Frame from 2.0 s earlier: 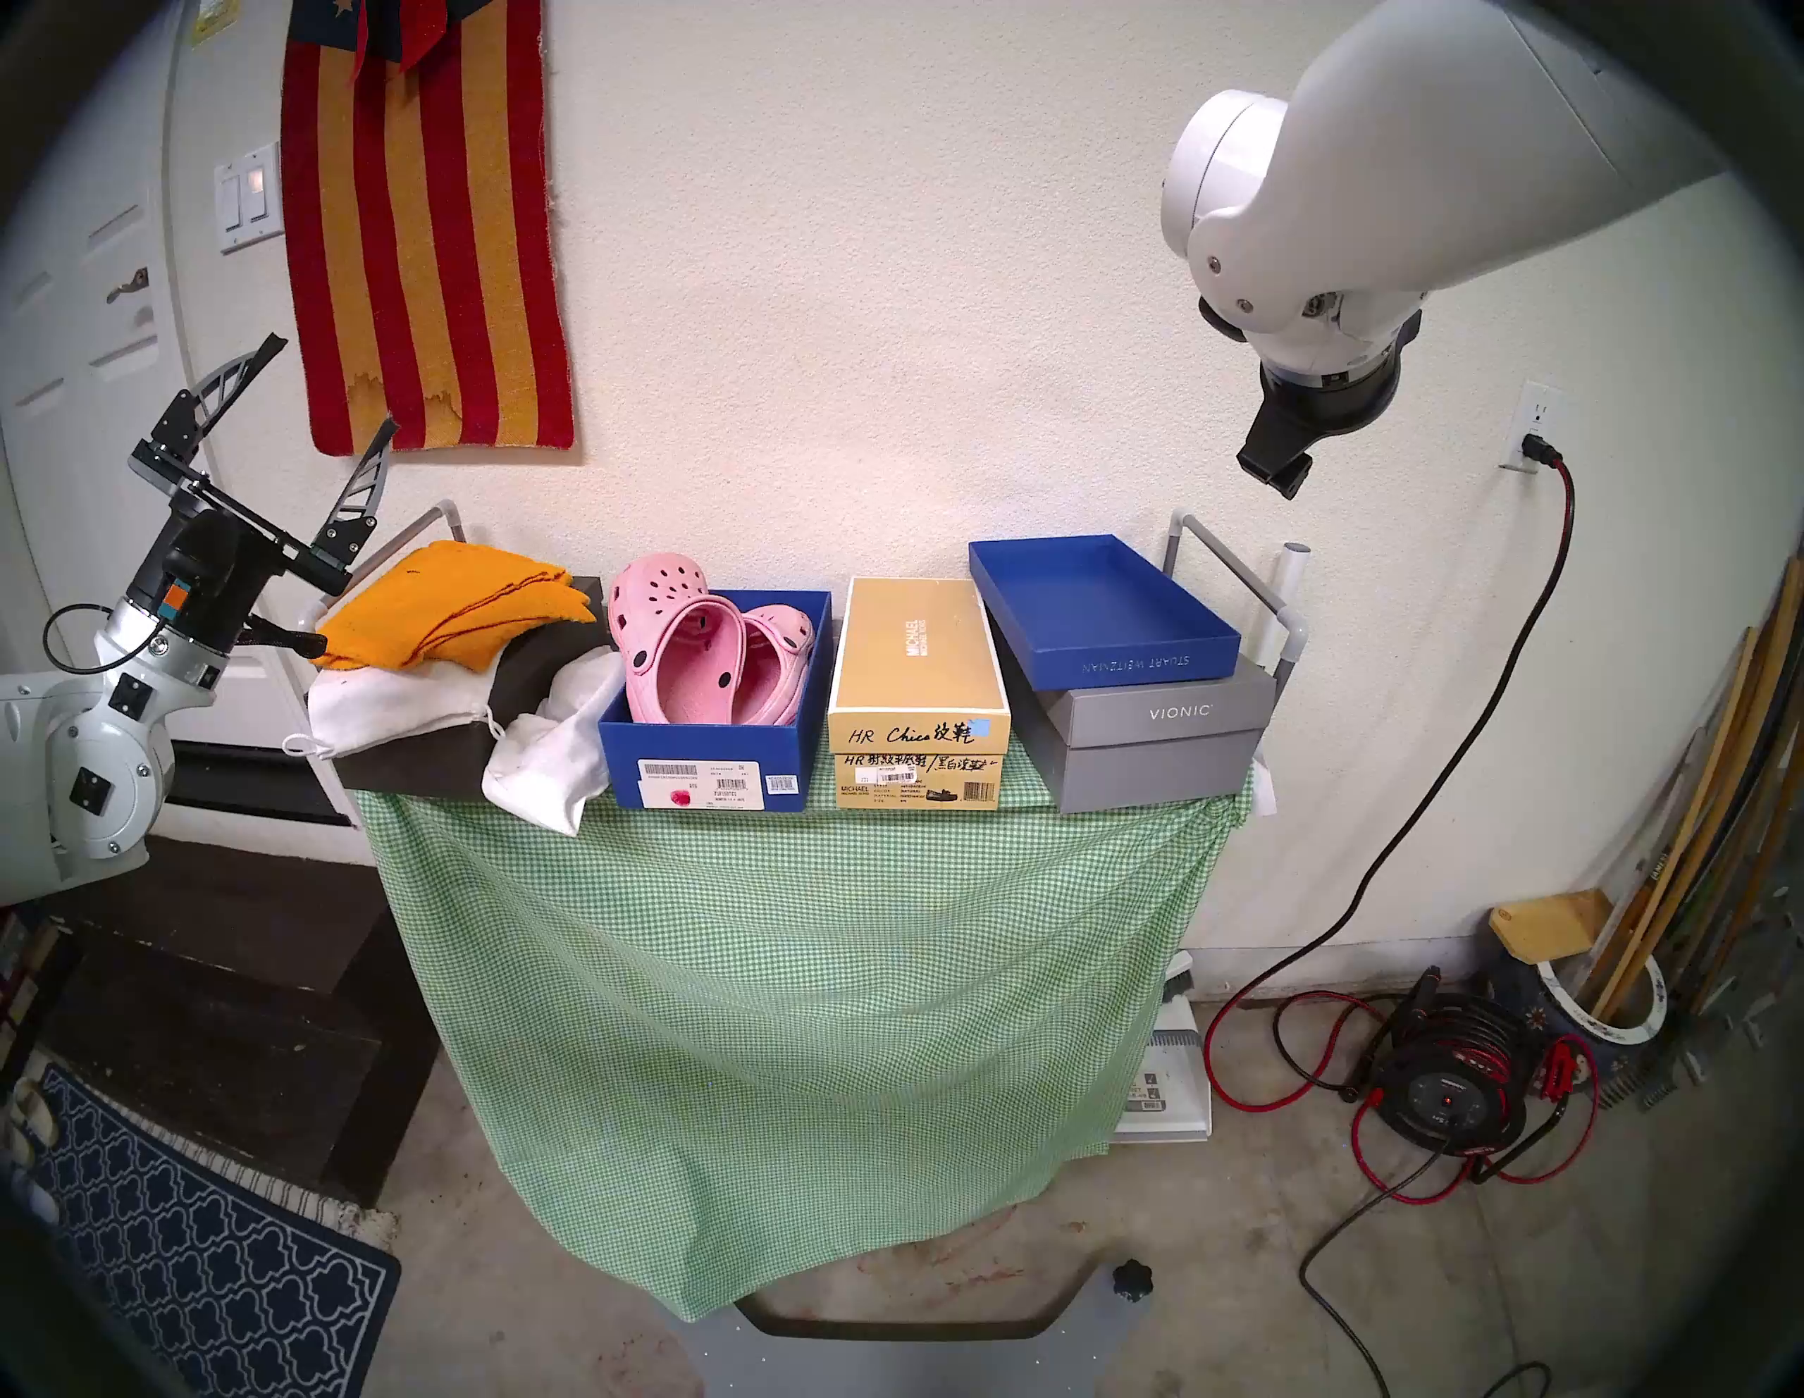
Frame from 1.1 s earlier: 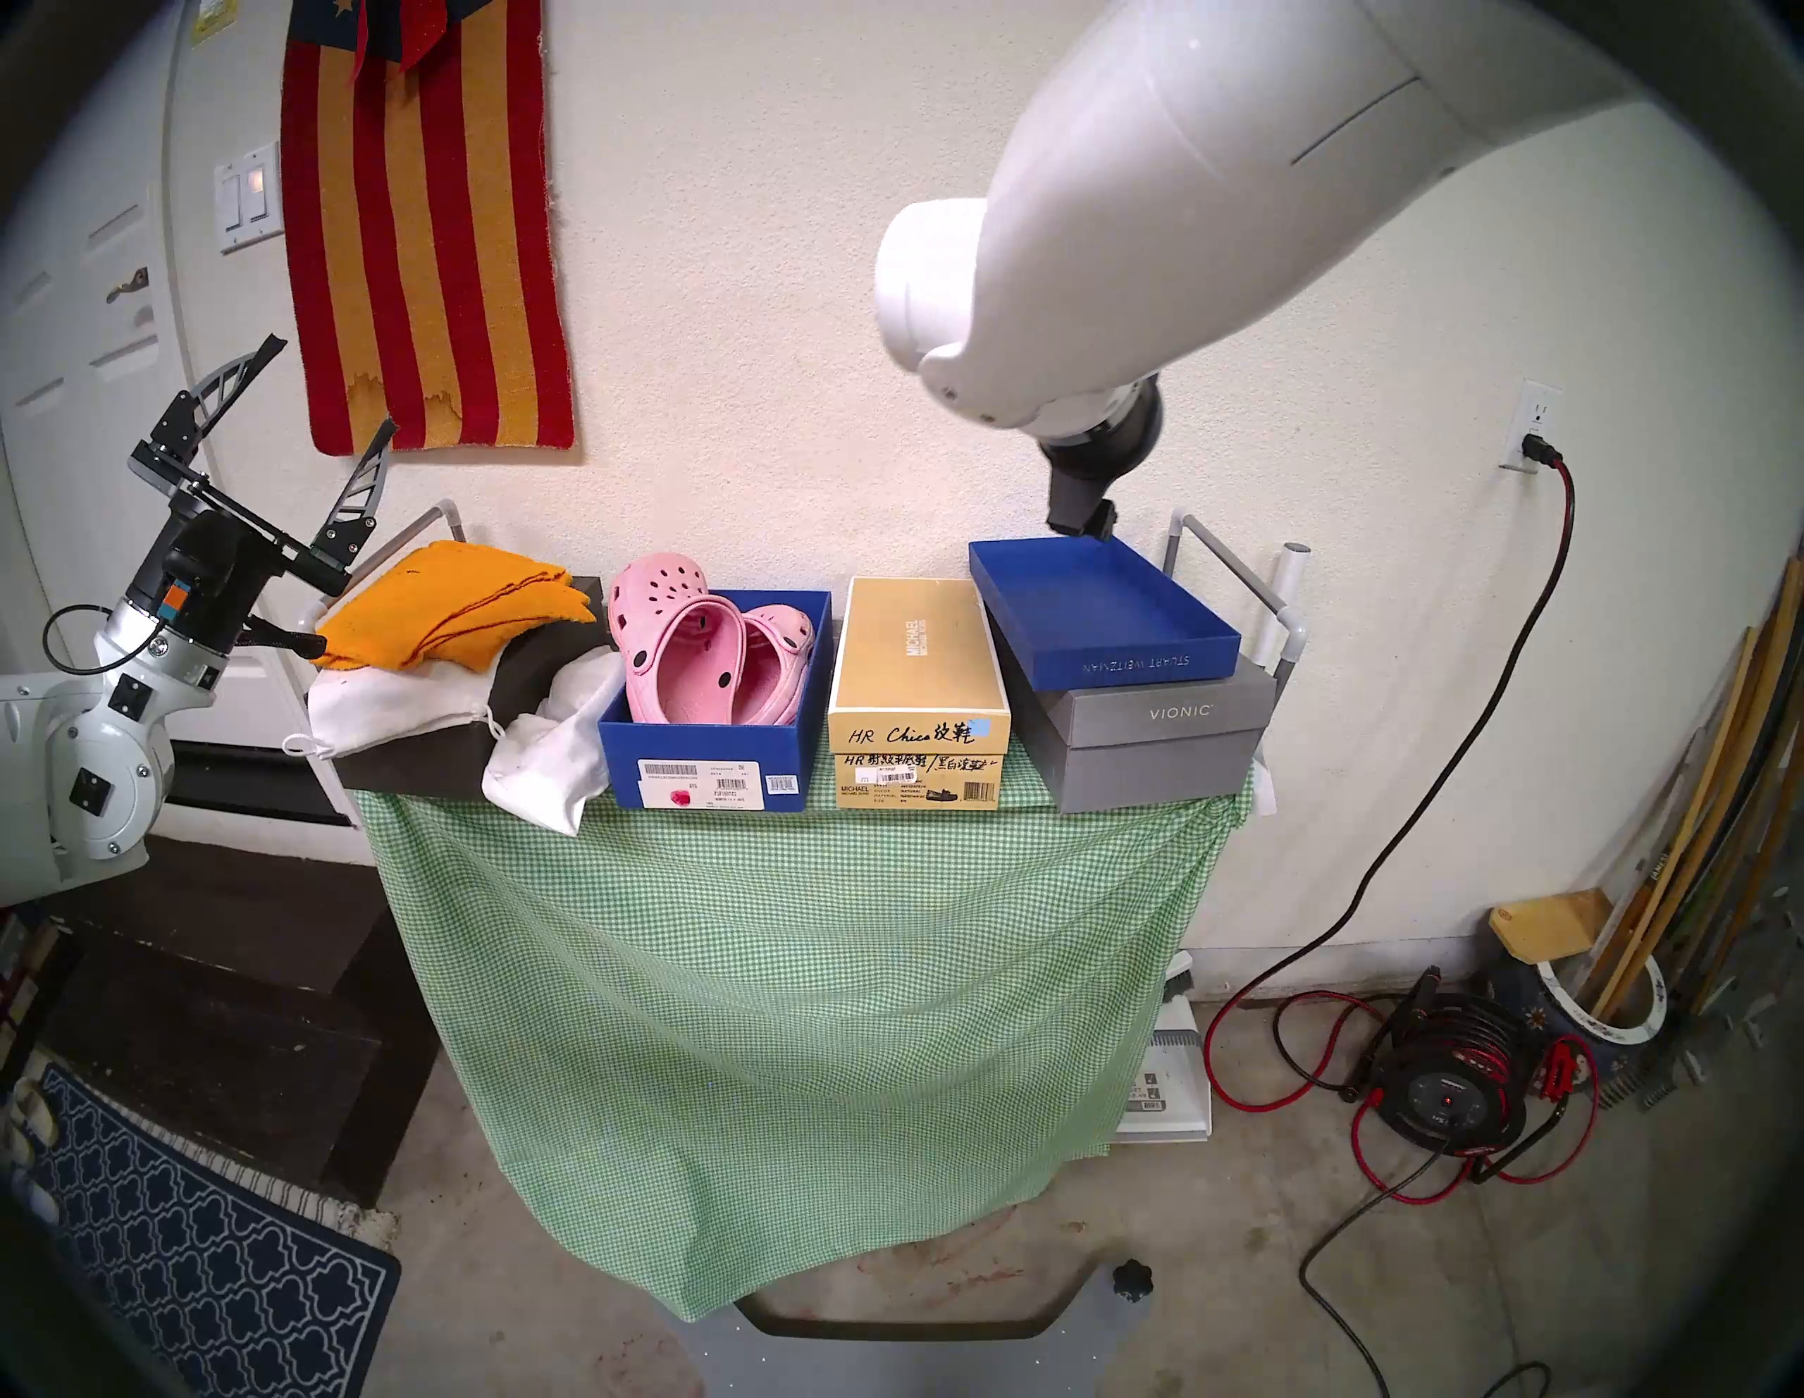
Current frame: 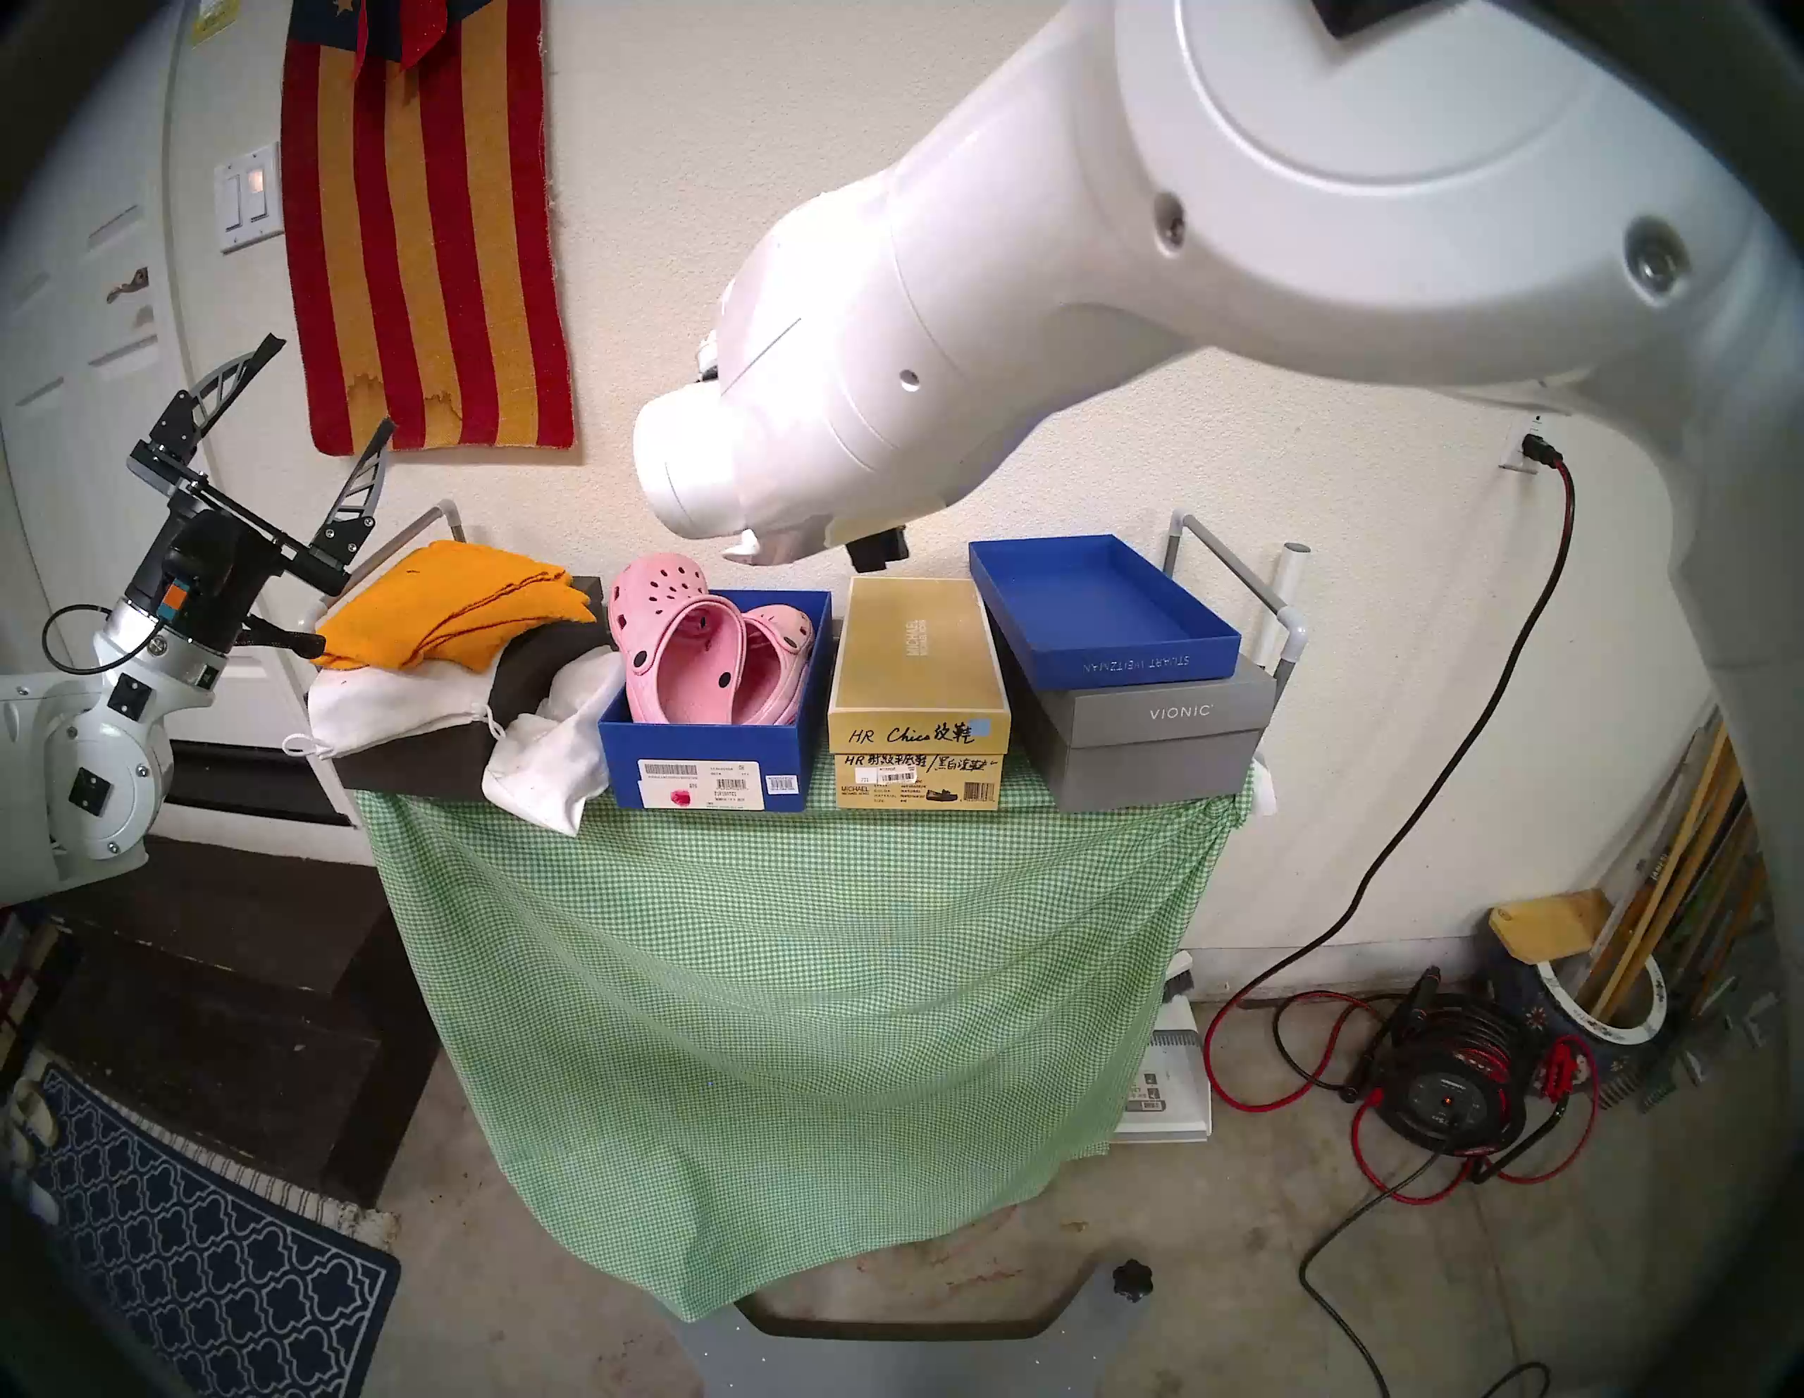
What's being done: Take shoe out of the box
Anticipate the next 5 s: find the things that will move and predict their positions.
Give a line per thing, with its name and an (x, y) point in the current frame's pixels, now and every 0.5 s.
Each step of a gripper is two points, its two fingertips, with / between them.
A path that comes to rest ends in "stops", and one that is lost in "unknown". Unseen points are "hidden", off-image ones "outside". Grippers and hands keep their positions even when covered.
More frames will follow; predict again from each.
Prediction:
pink clog: (676, 645) (676, 645) (676, 645) (676, 645) (676, 645) (679, 645) (667, 637) (655, 629) (657, 618) (717, 591) (777, 563)
pink clog: (764, 668) (764, 668) (764, 668) (764, 668) (764, 668) (767, 671) (760, 666) (753, 661) (744, 657) (729, 660) (713, 662)
robot's right gripper: (893, 426)/(904, 519) (789, 447)/(789, 537) (766, 519)/(758, 602) (778, 550)/(770, 629) (777, 593)/(770, 668) (767, 584)/(773, 659) (735, 575)/(750, 651) (721, 603)/(722, 606) (719, 577)/(719, 580) (733, 538)/(734, 540) (770, 493)/(771, 496)

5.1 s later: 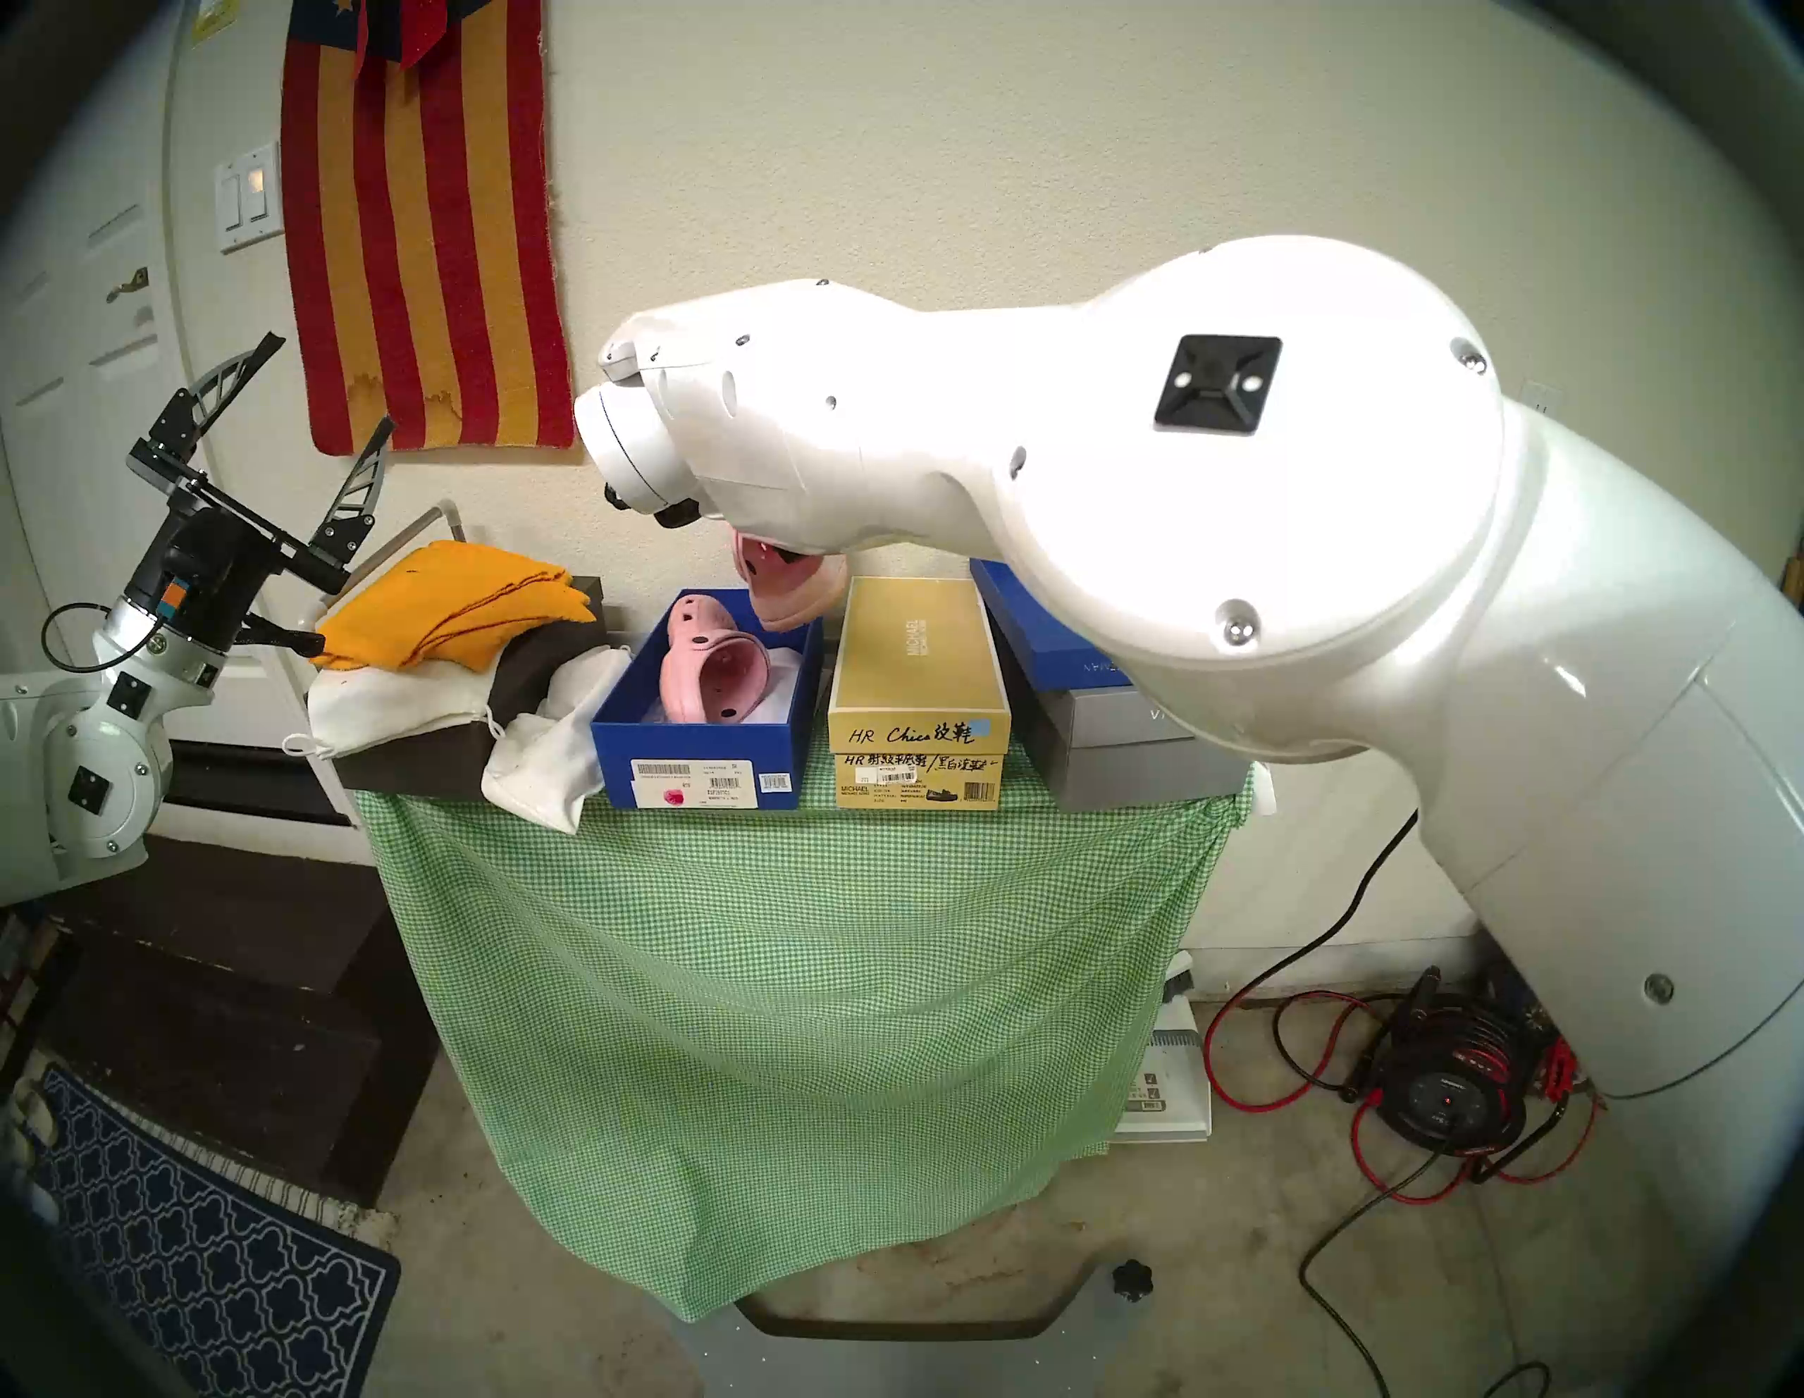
pink clog: (789, 558) (796, 572) (803, 586) (809, 598) (808, 598) (807, 598) (813, 586) (829, 563) (864, 548) (908, 541) (944, 563)
robot's right gripper: (786, 487)/(787, 490) (820, 499)/(821, 502) (794, 462)/(833, 542) (801, 434)/(827, 516) (769, 475)/(790, 556) (793, 495)/(815, 572) (796, 492)/(823, 566) (804, 501)/(811, 520) (844, 501)/(846, 505) (889, 476)/(890, 480) (928, 497)/(928, 502)

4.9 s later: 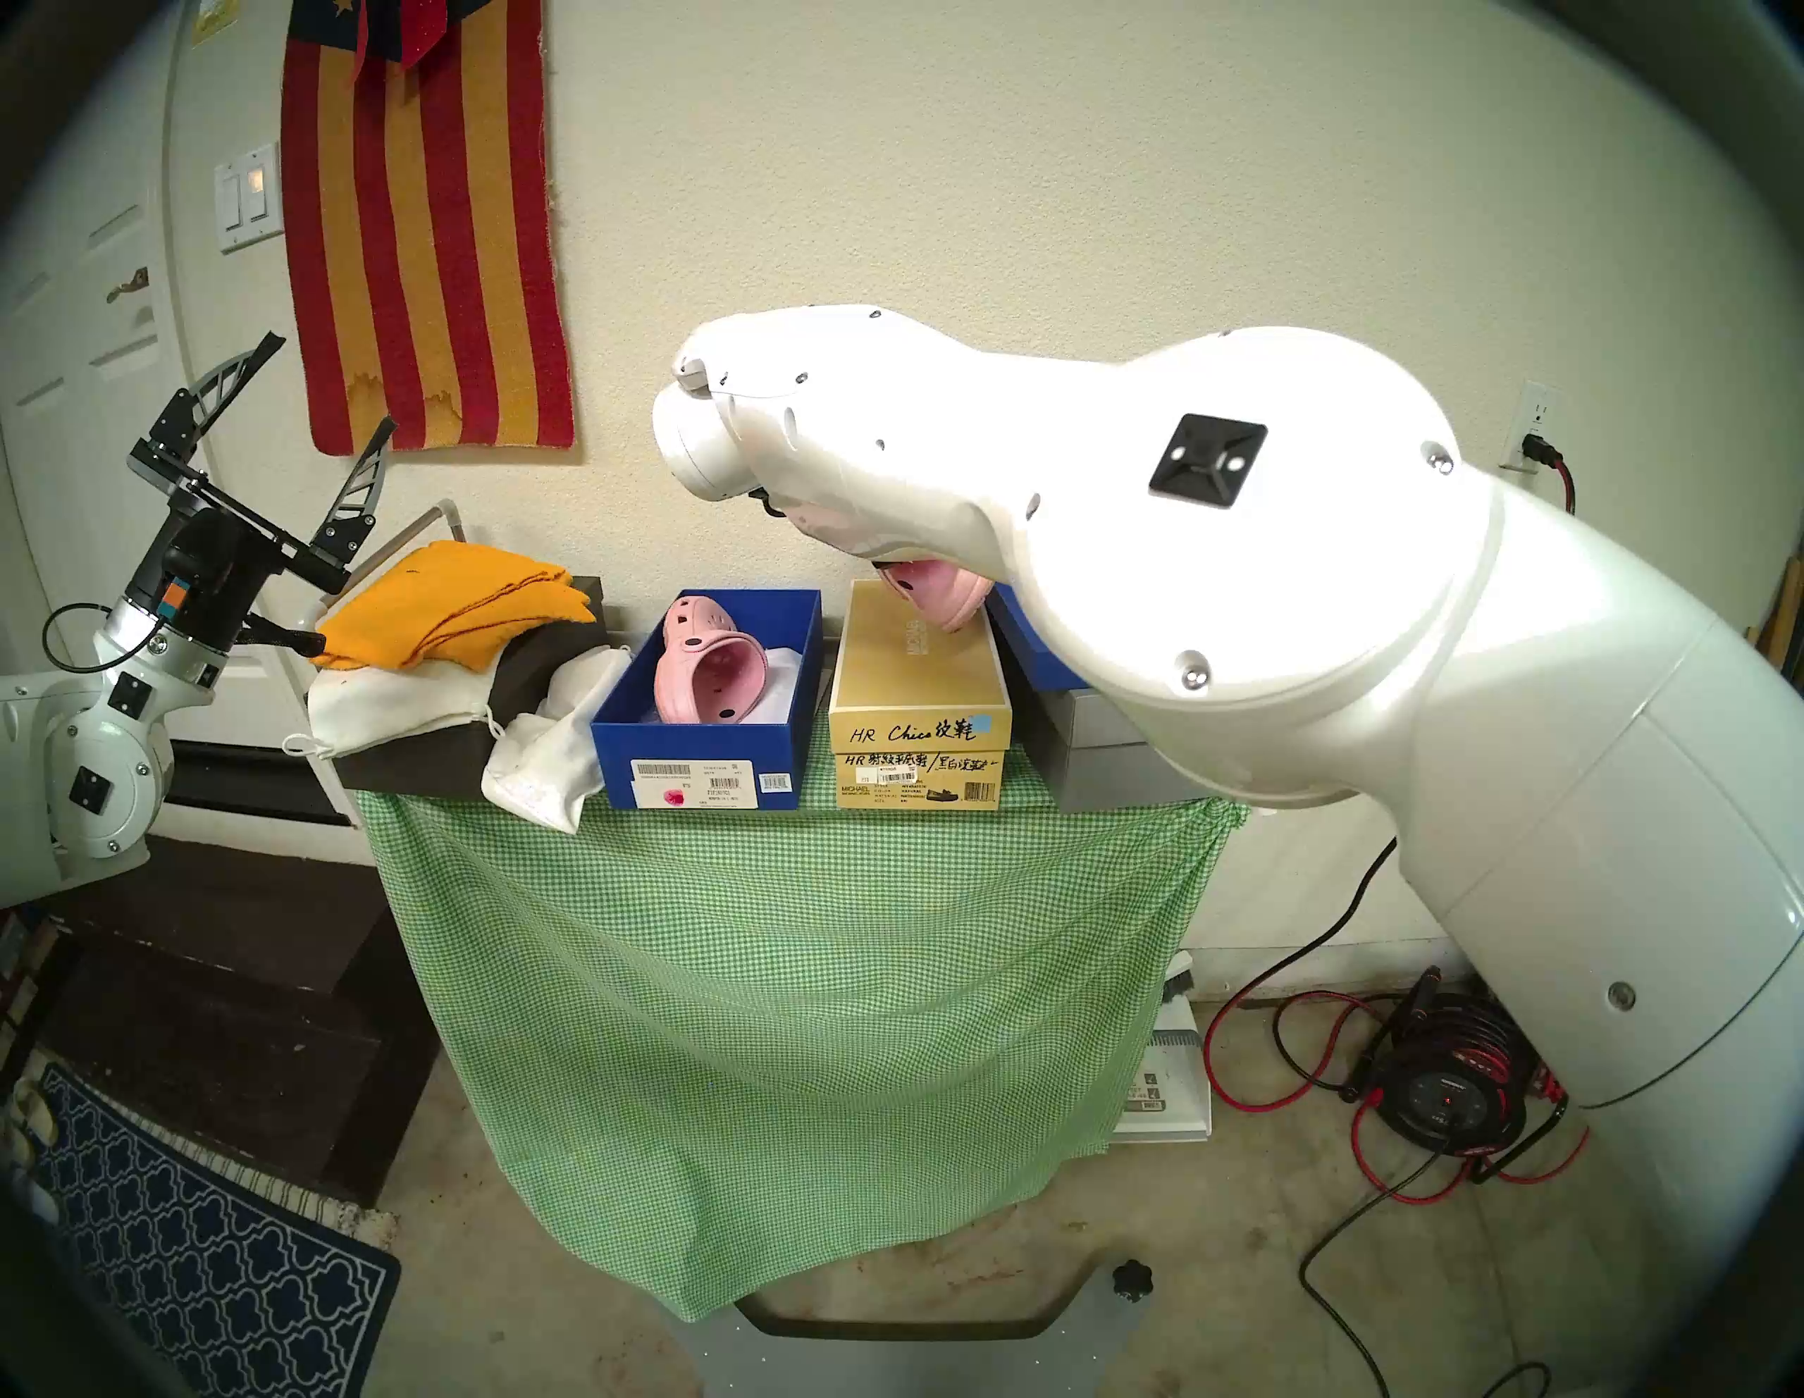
pink clog: (933, 561) (987, 569) (1012, 603) stops
blue shoebox lid: (1099, 612) (1108, 612) (1153, 612) stops
robot's left gripper: (272, 348)/(376, 422) (272, 348)/(376, 421) (272, 348)/(376, 421) (272, 348)/(376, 421) (272, 347)/(376, 421) (272, 347)/(376, 421) (272, 347)/(375, 420) (313, 319)/(414, 409) (422, 142)/(489, 268) (511, 264)/(533, 397) (598, 354)/(589, 477)
robot's right gripper: (916, 494)/(917, 499) (966, 507)/(967, 511) (982, 569)/(987, 598) (965, 562)/(975, 640) (966, 541)/(971, 623) (1002, 447)/(1021, 537) (1068, 326)/(1090, 425) (1149, 331)/(1174, 433) (1173, 334)/(1199, 437) (1185, 333)/(1212, 437) (1194, 330)/(1221, 436)

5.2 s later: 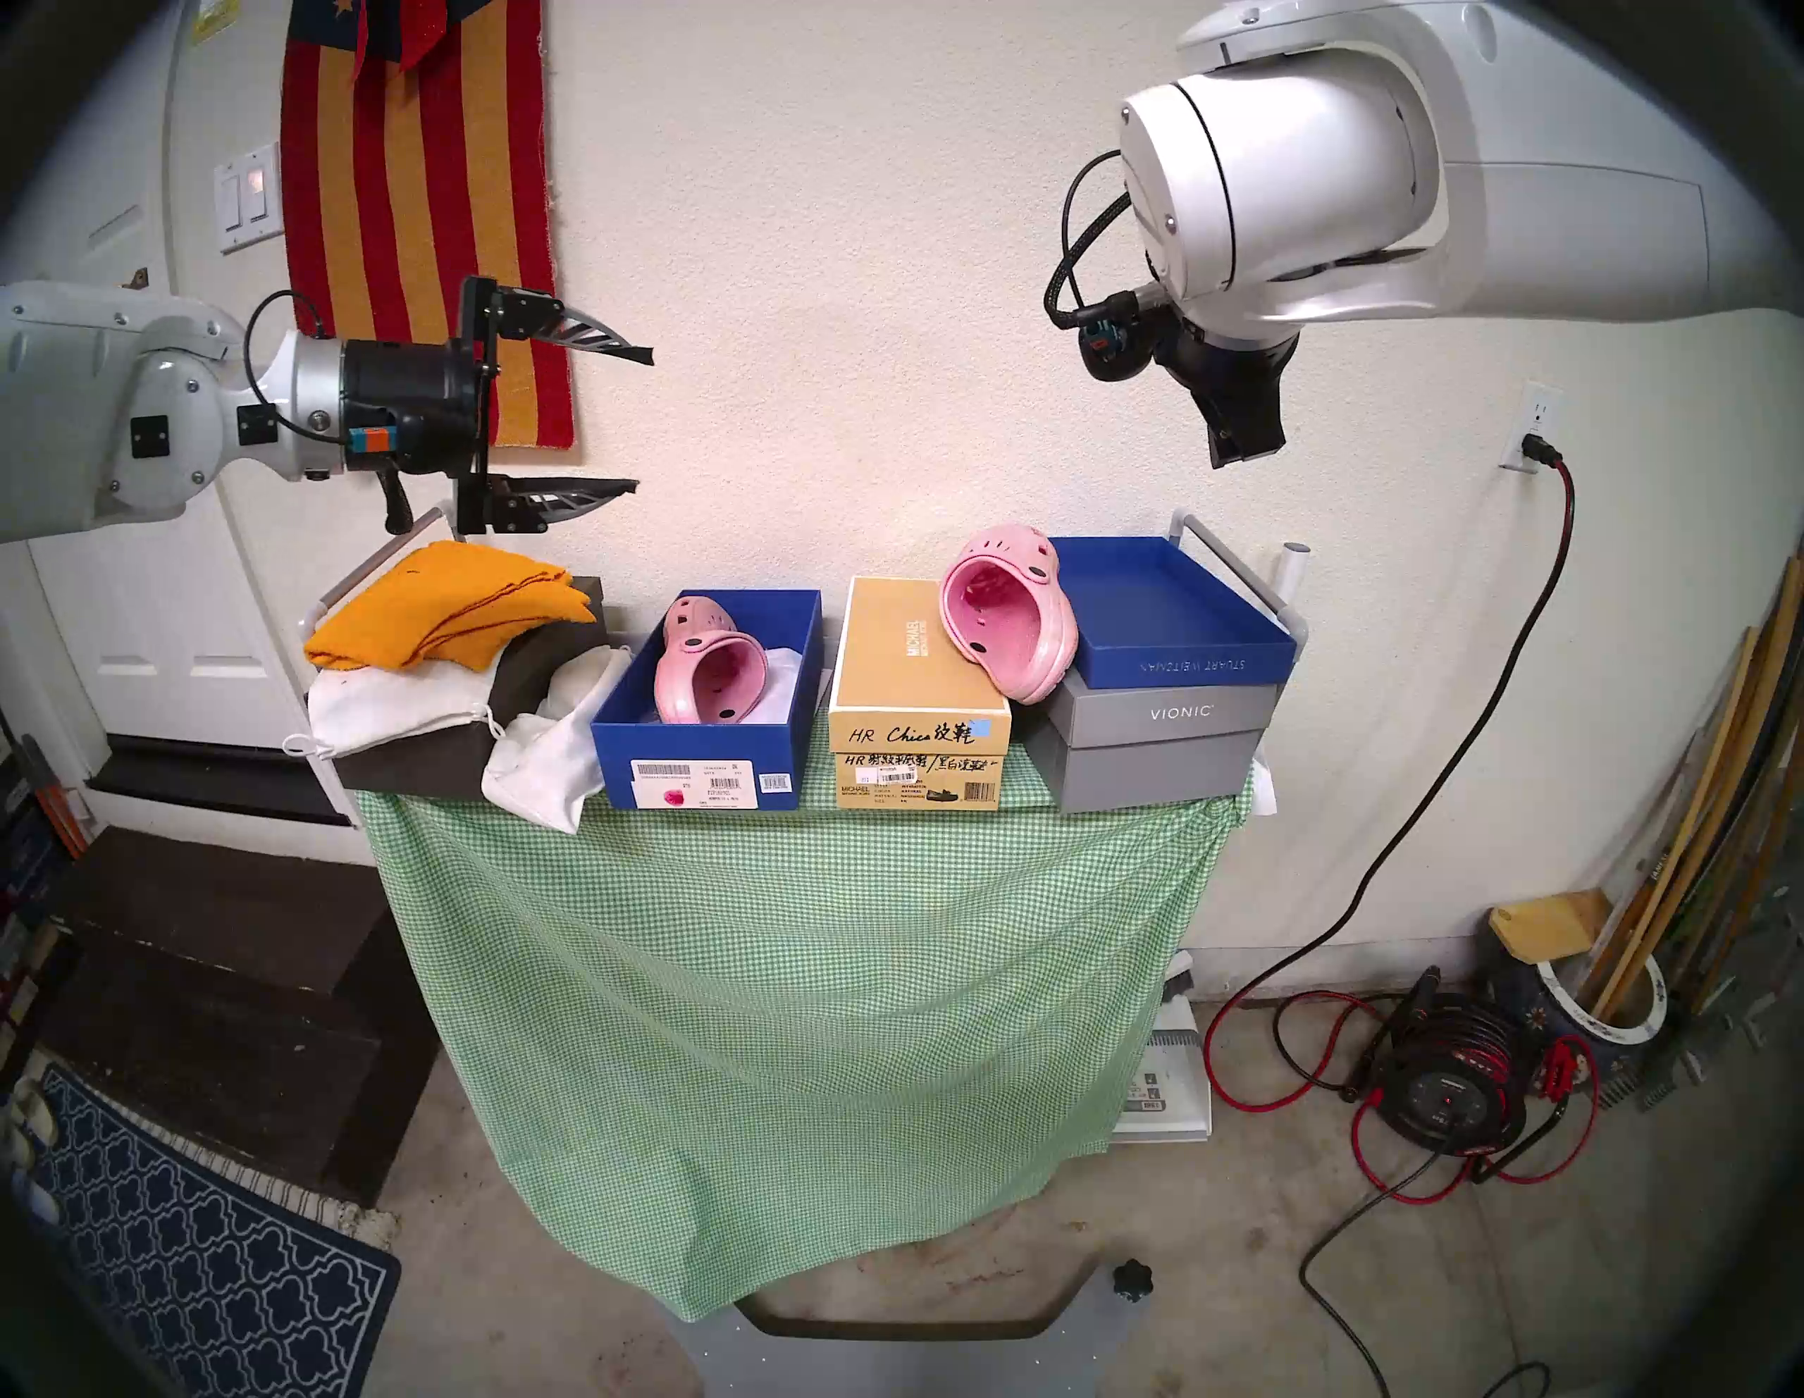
pink clog: (710, 662) (710, 662) (710, 662) (710, 662) (710, 662) (710, 662) (710, 662) (710, 662) (709, 661) (719, 652) (732, 617)
robot's left gripper: (637, 359)/(625, 480) (691, 323)/(695, 444) (696, 257)/(719, 371) (701, 252)/(717, 356) (679, 382)/(683, 474) (700, 482)/(694, 571) (670, 534)/(668, 617) (711, 597)/(713, 674) (715, 611)/(719, 684) (737, 647)/(737, 659) (767, 572)/(767, 581)
robot's right gripper: (1197, 330)/(1225, 436) (1205, 327)/(1233, 435) (1212, 324)/(1241, 432) (1215, 320)/(1243, 429) (1219, 319)/(1247, 427) (1224, 317)/(1252, 427) (1231, 318)/(1256, 428) (1239, 319)/(1261, 431) (1249, 319)/(1266, 432) (1263, 316)/(1273, 431) (1267, 310)/(1275, 427)

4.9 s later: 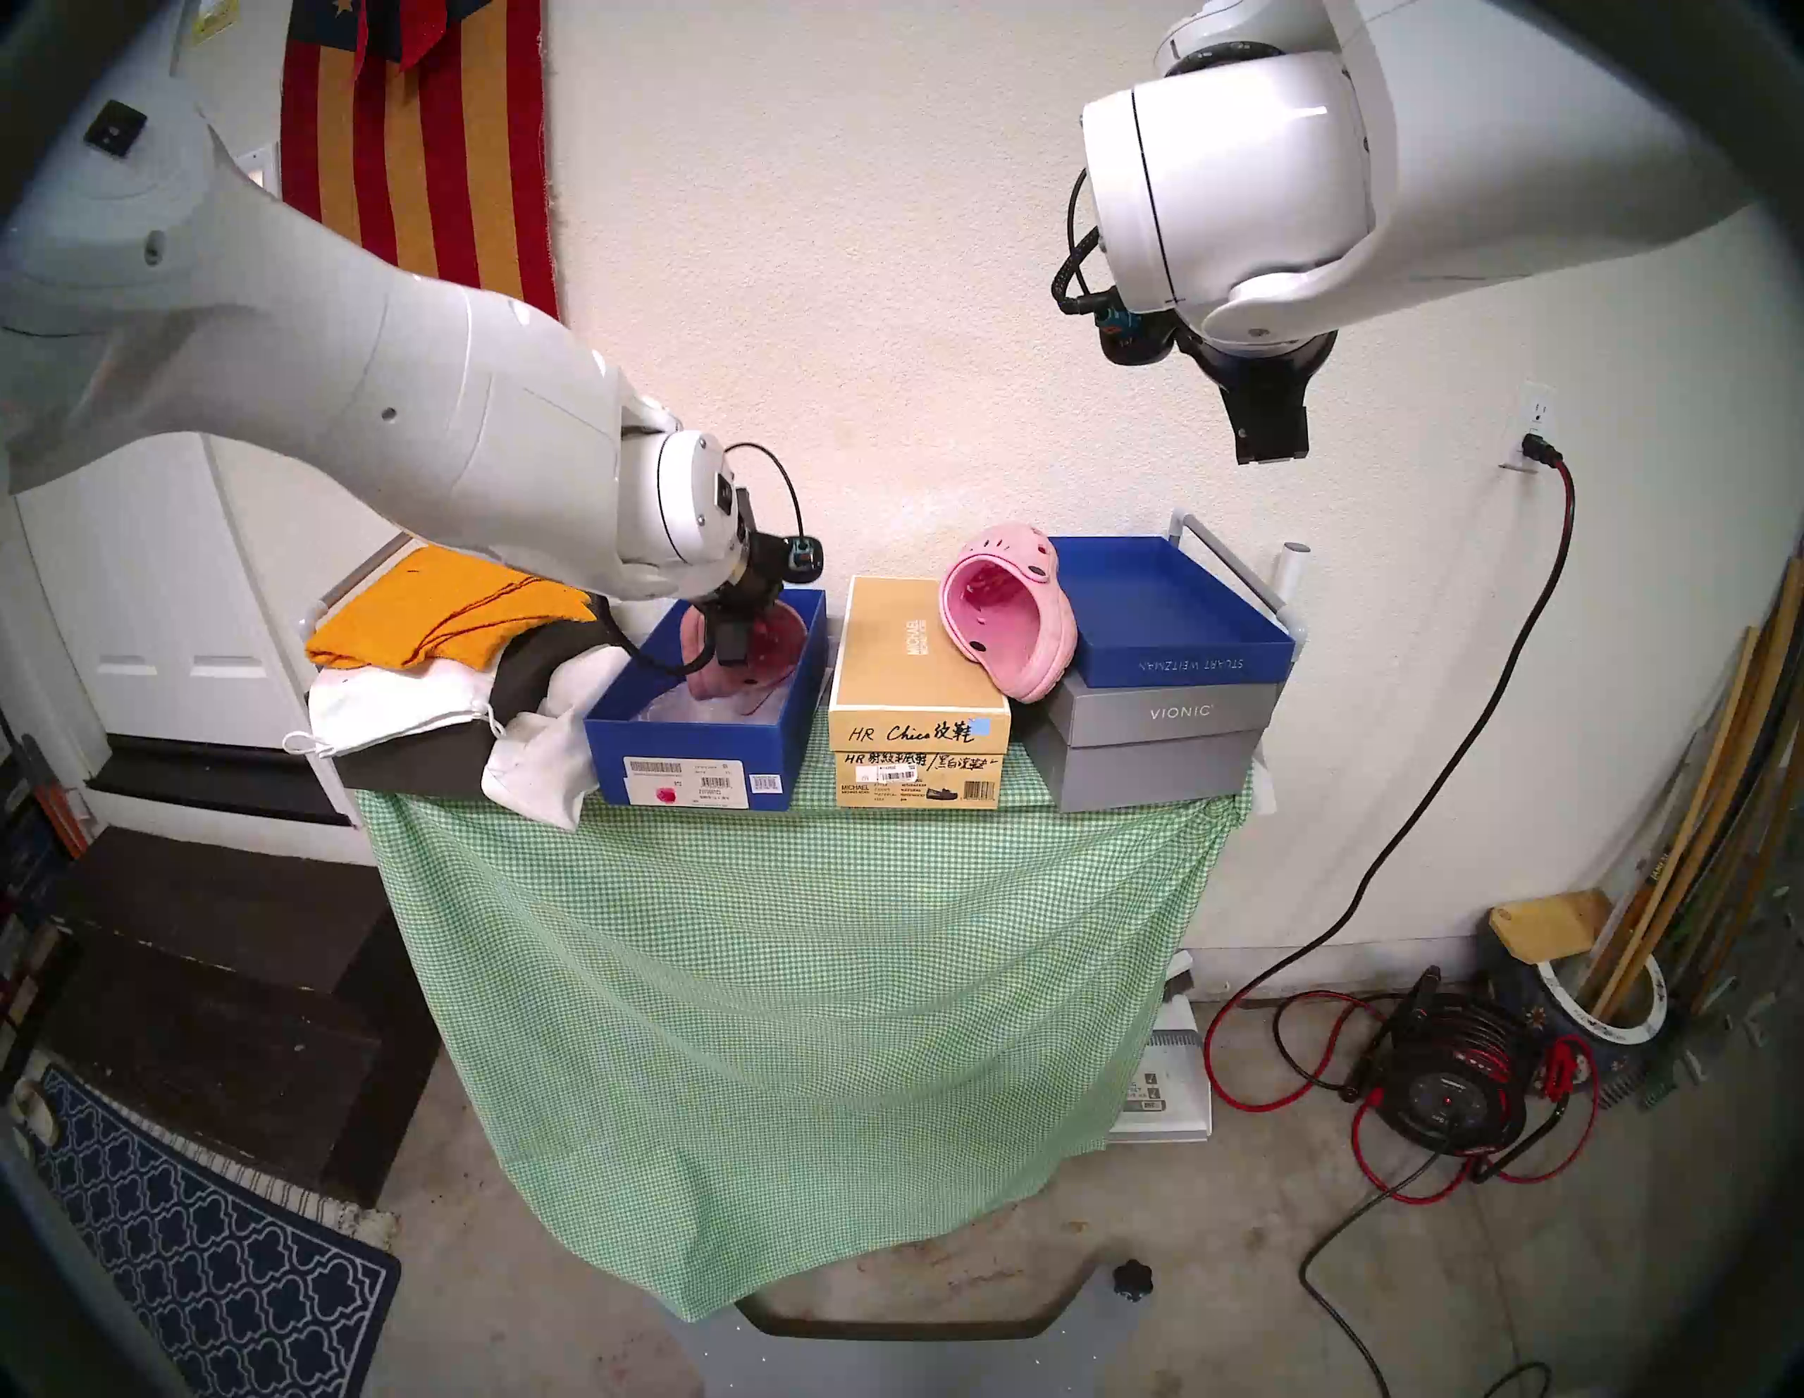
pink clog: (741, 637) (676, 539) (537, 475) (444, 489) (465, 524) (469, 538) (482, 541) (516, 548) (551, 571) (603, 609) (603, 609)
robot's left gripper: (771, 594)/(771, 606) (690, 476)/(691, 485) (531, 412)/(534, 421) (428, 423)/(431, 431) (470, 470)/(473, 477) (472, 484)/(484, 518) (481, 479)/(503, 552) (464, 375)/(489, 456) (460, 305)/(501, 386) (375, 232)/(439, 295) (352, 232)/(419, 290)
robot's right gripper: (1266, 311)/(1274, 428) (1271, 308)/(1278, 425) (1280, 306)/(1283, 425) (1299, 301)/(1294, 422) (1312, 296)/(1302, 419) (1331, 292)/(1316, 416) (1349, 282)/(1330, 409) stops

